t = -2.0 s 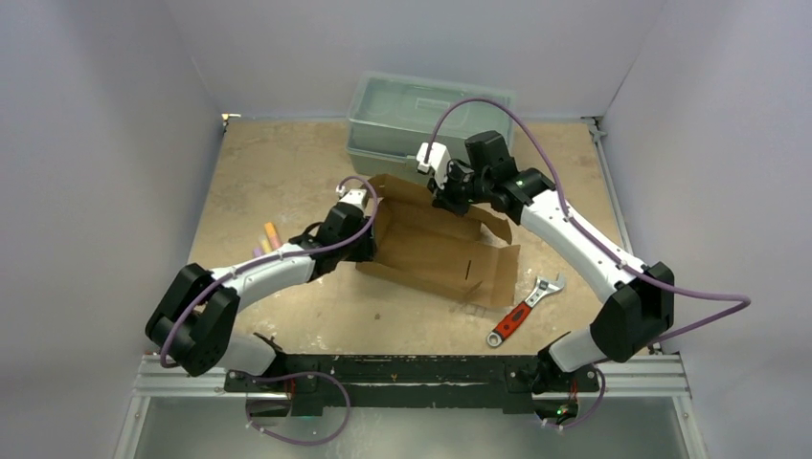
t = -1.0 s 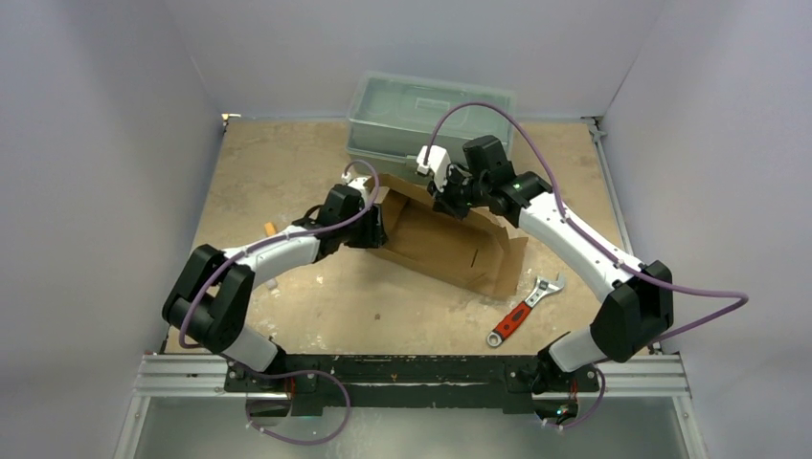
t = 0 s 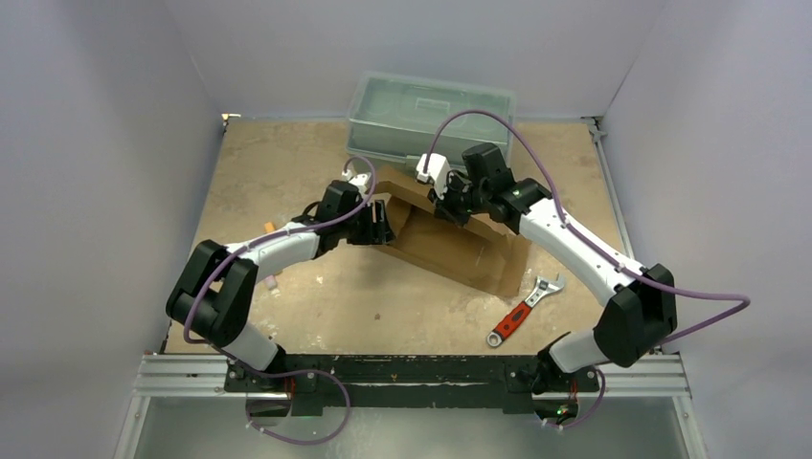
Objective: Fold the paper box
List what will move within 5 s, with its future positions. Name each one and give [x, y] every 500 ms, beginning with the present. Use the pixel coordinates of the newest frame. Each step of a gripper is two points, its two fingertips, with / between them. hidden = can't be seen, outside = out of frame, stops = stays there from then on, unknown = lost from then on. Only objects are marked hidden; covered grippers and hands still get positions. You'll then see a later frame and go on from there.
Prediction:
robot's left gripper: [375, 236]/[394, 236] [381, 238]/[398, 238] [387, 227]/[391, 227] [375, 234]/[377, 234] [368, 252]/[370, 252] [364, 254]/[372, 256] [368, 237]/[383, 239] [369, 226]/[391, 227] [374, 219]/[391, 221] [380, 223]/[382, 223] [370, 236]/[372, 236]
robot's right gripper: [434, 214]/[434, 214] [435, 217]/[435, 217] [434, 218]/[434, 218] [434, 212]/[439, 204] [435, 191]/[438, 187] [429, 193]/[429, 193] [427, 200]/[427, 200] [424, 206]/[424, 206] [422, 207]/[422, 207] [425, 206]/[425, 206] [423, 206]/[426, 200]

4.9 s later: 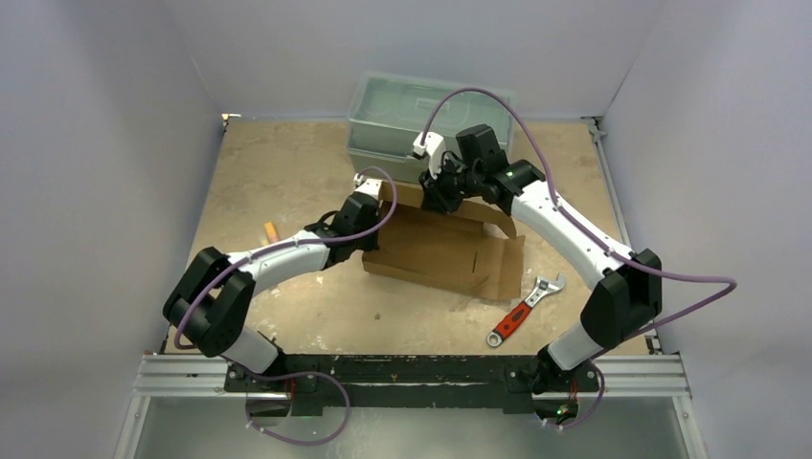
robot's left gripper: [372, 236]/[374, 236] [367, 227]/[369, 228] [363, 230]/[378, 232] [370, 226]/[389, 229] [367, 226]/[390, 230] [336, 223]/[369, 235] [347, 211]/[377, 236] [362, 214]/[383, 234] [377, 226]/[378, 227] [363, 229]/[365, 230] [360, 225]/[361, 226]
robot's right gripper: [423, 205]/[426, 200] [423, 203]/[423, 203] [424, 210]/[424, 210] [423, 211]/[423, 211] [422, 211]/[422, 211] [425, 210]/[425, 210] [422, 214]/[422, 214] [424, 210]/[424, 210] [424, 217]/[423, 197] [499, 201]/[529, 177] [513, 222]/[541, 214]

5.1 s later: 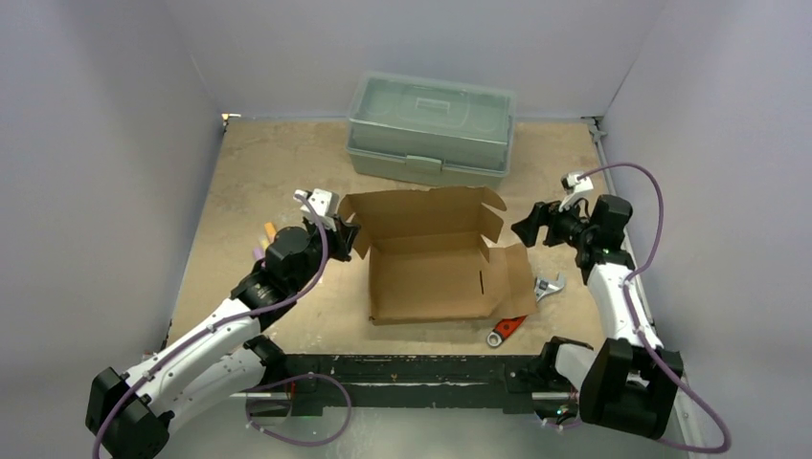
brown cardboard box: [435, 255] [434, 244] [433, 230] [434, 220] [427, 211] [422, 215] [416, 220] [409, 226] stops
robot's left gripper: [358, 225]/[359, 225] [348, 224]/[350, 224] [350, 217]/[352, 217] [327, 218]/[355, 212] [346, 210]/[368, 213] [424, 241]/[443, 244] [439, 243]/[455, 247] [442, 249]/[459, 255] [471, 274]/[490, 294] [453, 262]/[464, 269] [443, 265]/[446, 267]
robot's right gripper: [513, 225]/[539, 218] [509, 233]/[528, 230] [511, 228]/[512, 228] [505, 218]/[505, 218] [505, 219]/[505, 219] [503, 220]/[503, 220] [496, 222]/[496, 222] [488, 223]/[488, 223] stops

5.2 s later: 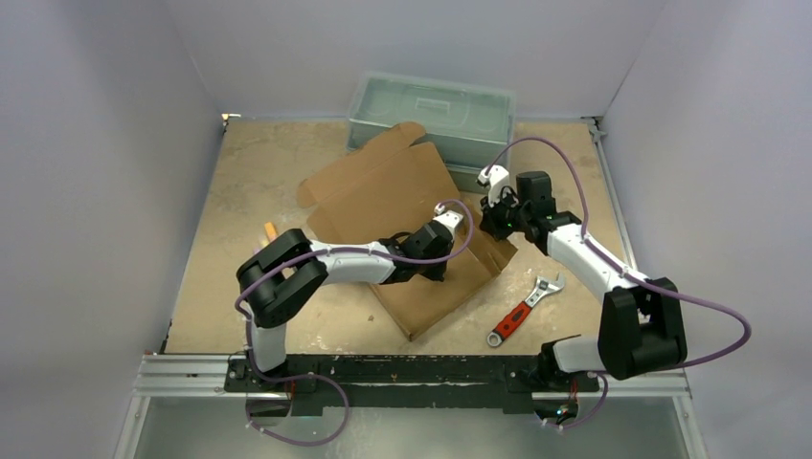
brown cardboard box: [403, 229] [395, 247] [395, 247] [395, 253] stops
robot's left gripper: [443, 268]/[445, 269] [442, 268]/[445, 269] [443, 267]/[445, 268] [442, 267]/[444, 268] [441, 268]/[443, 269] [438, 267]/[440, 268] [434, 251]/[441, 254] [424, 237]/[437, 236] [428, 234]/[439, 230] [433, 230]/[438, 228] [435, 228]/[436, 227]
robot's right gripper: [480, 225]/[480, 225] [468, 231]/[470, 229] [466, 233]/[468, 232] [463, 232]/[463, 232] [452, 248]/[456, 242] [454, 254]/[457, 248] stops

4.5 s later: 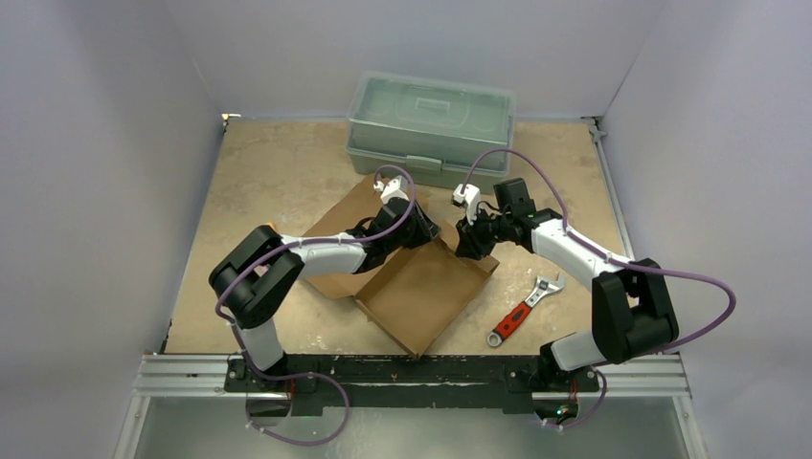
robot's left gripper: [433, 230]/[438, 228] [434, 228]/[436, 227] [435, 227]/[436, 227] [437, 228]/[438, 228] [435, 231]/[440, 229] [427, 241]/[430, 240] [432, 258]/[435, 258] stops
robot's right gripper: [455, 253]/[459, 247] [455, 255]/[459, 247] [459, 253]/[475, 233] [459, 259]/[477, 243] [459, 260]/[475, 246] [463, 253]/[474, 243] [464, 245]/[474, 235] [458, 251]/[471, 236] [458, 252]/[471, 237] [475, 235]/[476, 233] [472, 229]/[472, 229]

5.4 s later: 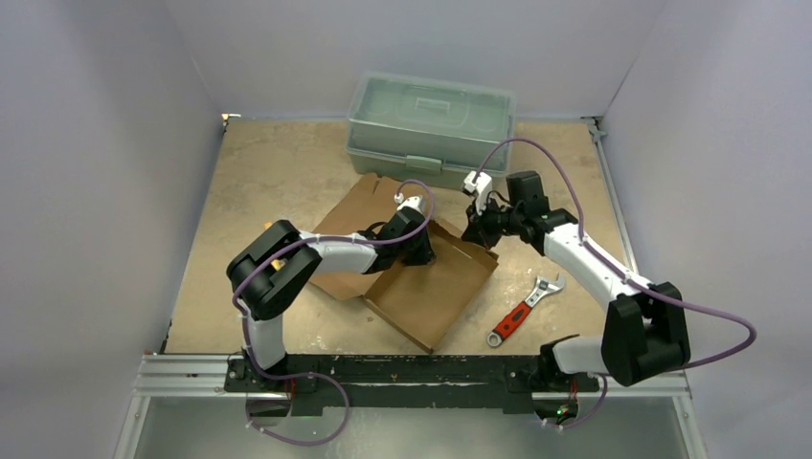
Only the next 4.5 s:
robot's left gripper: [432, 257]/[434, 257] [432, 256]/[435, 256] [430, 254]/[434, 254] [426, 239]/[438, 236] [432, 236]/[443, 230] [438, 230]/[442, 226] [445, 227]/[446, 226] stops
robot's right gripper: [462, 236]/[462, 236] [456, 248]/[456, 248] [458, 247]/[458, 247] [457, 248]/[457, 248] [456, 249]/[456, 249] [456, 249]/[456, 249] [456, 249]/[456, 249] [458, 258]/[463, 246] [473, 259]/[488, 232] [473, 266]/[487, 246]

